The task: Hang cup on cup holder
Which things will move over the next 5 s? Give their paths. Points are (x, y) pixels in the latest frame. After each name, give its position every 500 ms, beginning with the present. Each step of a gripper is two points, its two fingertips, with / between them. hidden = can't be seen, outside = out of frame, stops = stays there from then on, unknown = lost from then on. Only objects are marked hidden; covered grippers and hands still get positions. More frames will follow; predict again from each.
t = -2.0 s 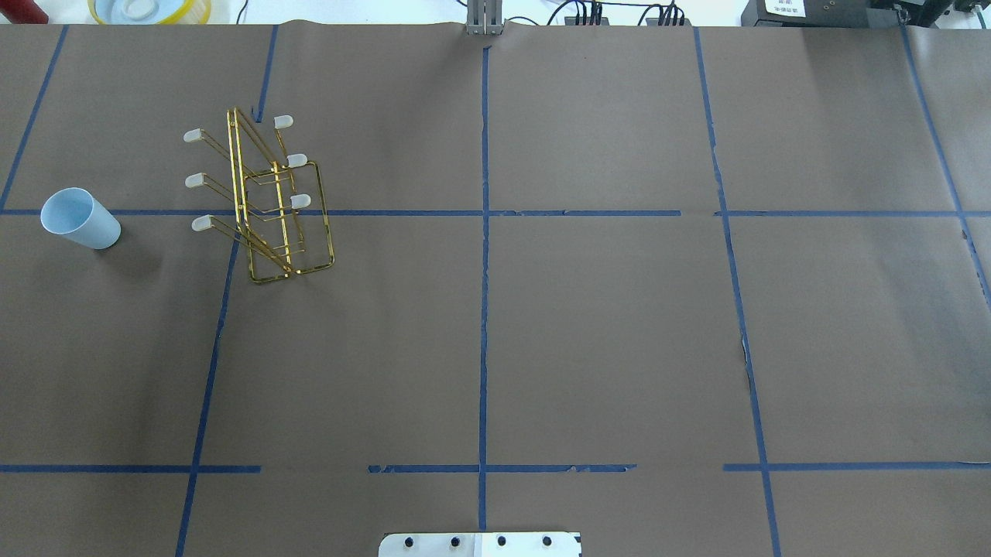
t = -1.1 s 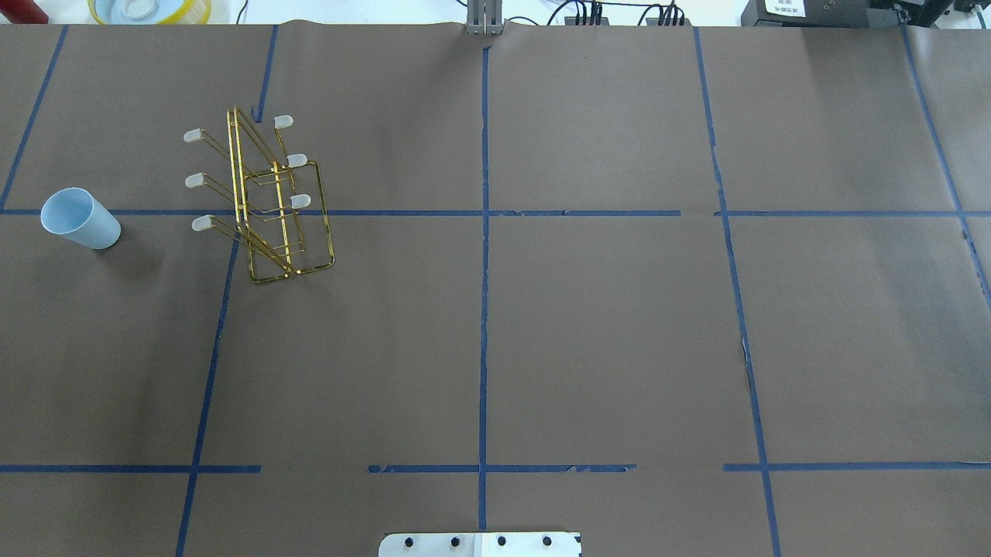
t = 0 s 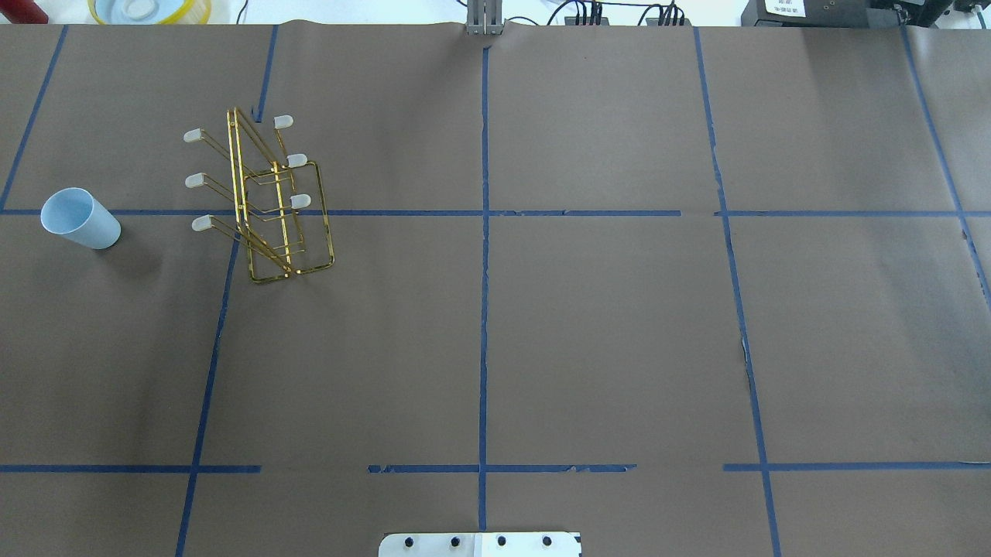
robot's left gripper: outside outside outside outside outside outside/(9, 129) (11, 159)/(73, 145) (25, 190)/(86, 174) (22, 209)/(87, 199) (28, 230)/(91, 219) (34, 238)/(94, 227)

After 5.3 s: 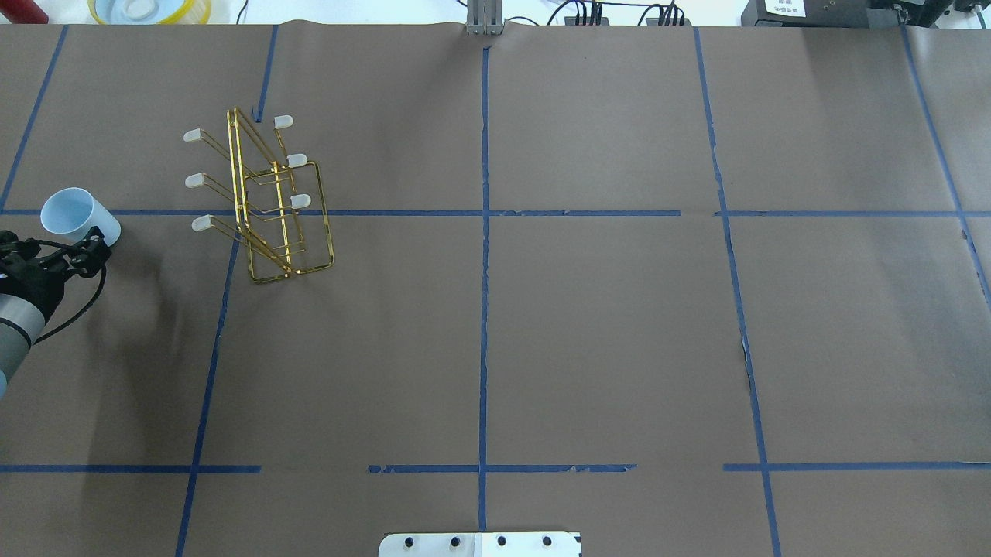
light blue cup: (81, 218) (81, 218) (81, 218) (81, 218) (83, 211) (84, 209) (85, 209) (88, 210) (90, 208) (88, 196) (70, 178)
robot's left gripper: (38, 242)/(97, 232) (41, 245)/(101, 236) (50, 235)/(109, 226) (55, 218)/(113, 209) (61, 211)/(118, 203) (62, 212)/(118, 204) (69, 216)/(124, 209) (79, 220)/(128, 213) (86, 220)/(127, 215) (88, 206)/(127, 200) (76, 189)/(116, 184)

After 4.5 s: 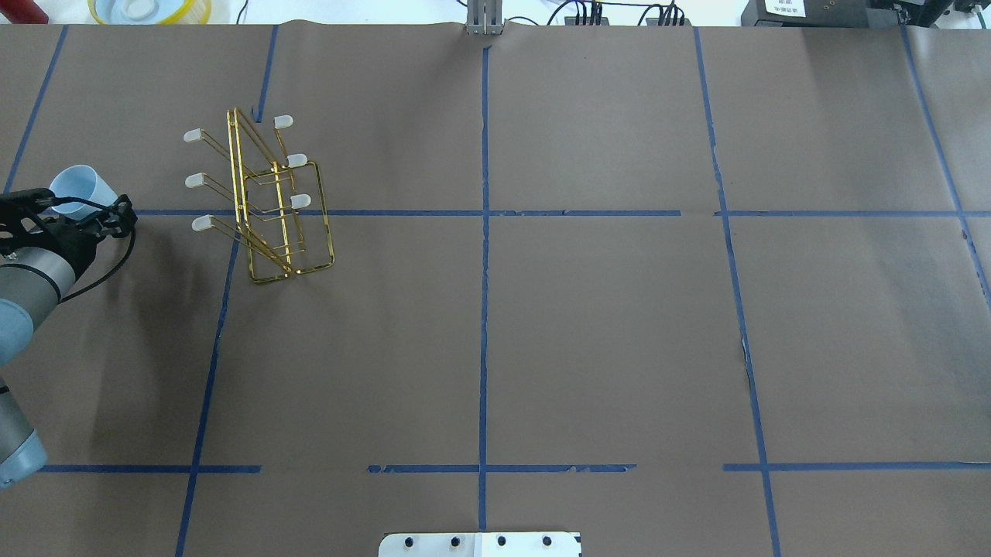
light blue cup: (88, 197) (71, 179) (62, 166) (70, 162) (79, 158) (84, 161) (83, 160) (54, 144) (44, 145) (74, 157) (109, 169)
robot's left gripper: (89, 207)/(127, 201) (77, 190)/(117, 185) (71, 176)/(114, 175) (74, 166)/(122, 178) (74, 155)/(124, 180) (83, 153)/(125, 190) (55, 122)/(83, 165) (23, 99)/(32, 138) (20, 100)/(13, 134) (61, 118)/(45, 145) (103, 138)/(82, 160)

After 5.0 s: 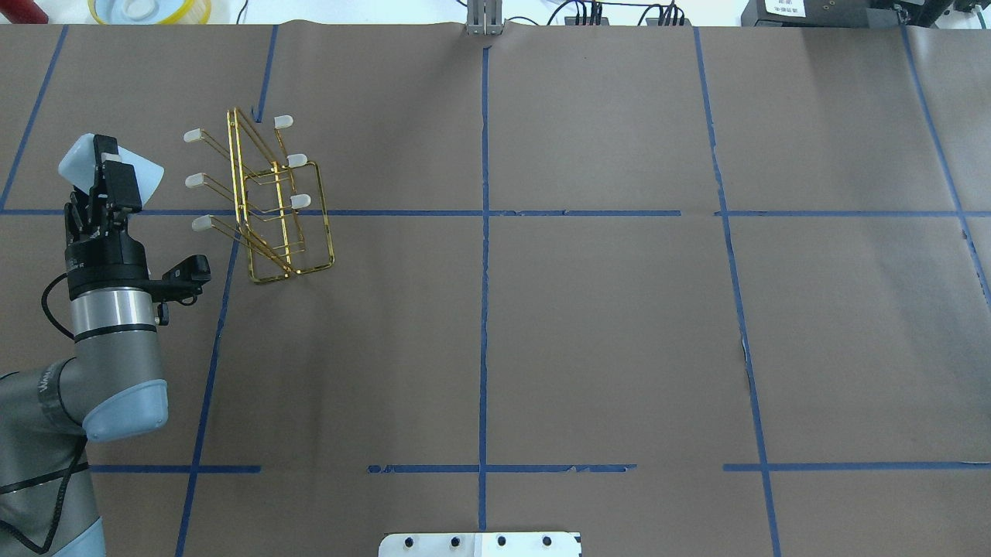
light blue cup: (111, 170) (130, 179) (147, 195) (161, 204) (175, 208) (184, 210) (191, 212) (195, 212) (206, 226) (214, 235) (214, 235)
robot's left gripper: (105, 139)/(84, 161) (127, 147)/(103, 166) (144, 167)/(119, 183) (156, 177)/(129, 192) (175, 182)/(147, 196) (184, 185)/(155, 198) (193, 186)/(164, 199) (198, 187)/(169, 200) (206, 189)/(168, 207) (202, 186)/(163, 204) (159, 182)/(126, 202)

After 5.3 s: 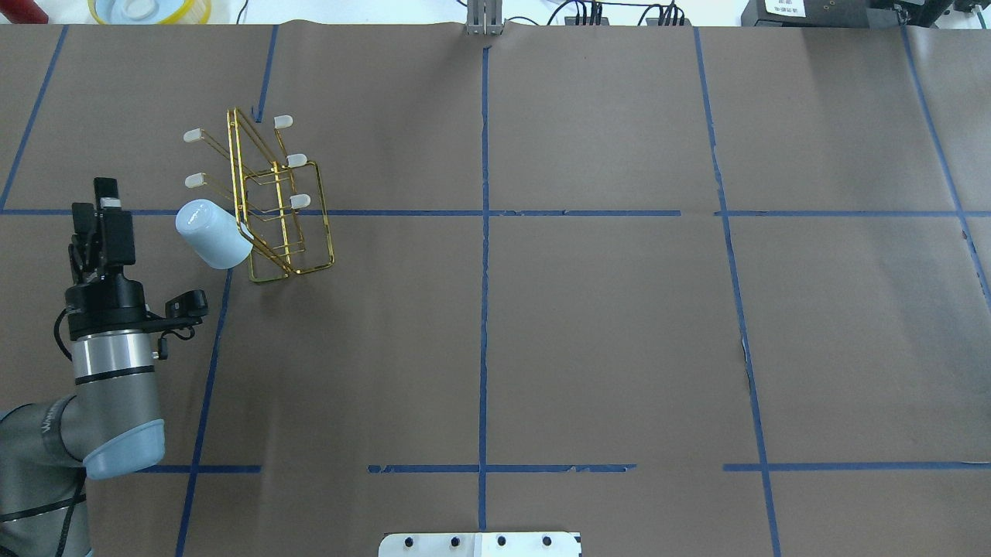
robot's left gripper: (105, 180)/(83, 202) (21, 178)/(41, 205) outside/(42, 205) outside/(84, 205) (41, 215)/(113, 226) (54, 241)/(118, 257) (56, 248)/(109, 267) (6, 264)/(59, 274) outside outside outside

